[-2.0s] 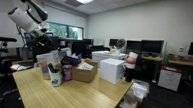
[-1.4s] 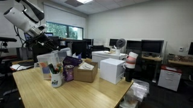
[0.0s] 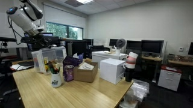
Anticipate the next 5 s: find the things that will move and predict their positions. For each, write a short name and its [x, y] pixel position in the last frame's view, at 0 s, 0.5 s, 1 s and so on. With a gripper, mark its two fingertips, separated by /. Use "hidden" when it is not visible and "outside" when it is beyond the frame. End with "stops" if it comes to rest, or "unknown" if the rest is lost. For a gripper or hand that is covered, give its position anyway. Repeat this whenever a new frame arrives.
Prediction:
clear plastic bin: [49, 60] [48, 60] [47, 59] [47, 59] [49, 58] [49, 58] [47, 58] [44, 58] [42, 58] [43, 60] [44, 64]
yellow toy block: [46, 67] [42, 66] [39, 65] [38, 68] [39, 79] [31, 90] [30, 91] stops
blue toy block: [40, 64] [38, 62] [36, 61] [37, 63] [44, 71] [48, 75] stops
red toy block: hidden hidden hidden [35, 69] [27, 79] hidden hidden hidden hidden hidden hidden
wooden block: [39, 69] [37, 67] [35, 65] [35, 64] [39, 67] [41, 72] [41, 72] [41, 72] [41, 72] [40, 71] [40, 71]
orange and green toy block: [39, 59] [37, 58] [35, 56] [38, 60] [48, 73] [51, 80] [50, 81] stops
gripper: [50, 48]/[49, 47] [45, 48]/[44, 47] [43, 48]/[42, 47] [45, 50]/[45, 49] [48, 51]/[47, 50] [48, 52]/[47, 50] [45, 52]/[44, 50] [41, 53]/[40, 51] [41, 54]/[41, 53] [45, 55]/[45, 55] [51, 56]/[50, 56]

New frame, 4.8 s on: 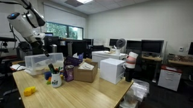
white mug with markers: [56, 79] [56, 79] [56, 79] [56, 79] [53, 80] [50, 81] stops
gripper: [49, 56]/[48, 55] [54, 56]/[53, 56] [56, 58]/[55, 57] [57, 63]/[54, 62] [52, 70]/[48, 70] [51, 68]/[45, 68] [49, 68]/[43, 69] [49, 66]/[43, 68] [50, 58]/[44, 58] [50, 50]/[46, 48] [49, 48]/[47, 44]

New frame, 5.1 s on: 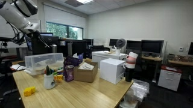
gripper: [48, 48]/[46, 43] [45, 50]/[45, 43] [41, 53]/[44, 45] [38, 53]/[44, 46] [37, 52]/[45, 45] [36, 47]/[46, 42] [37, 42]/[47, 39] [36, 39]/[47, 36] [36, 37]/[46, 34] [37, 38]/[47, 35] [38, 42]/[48, 39]

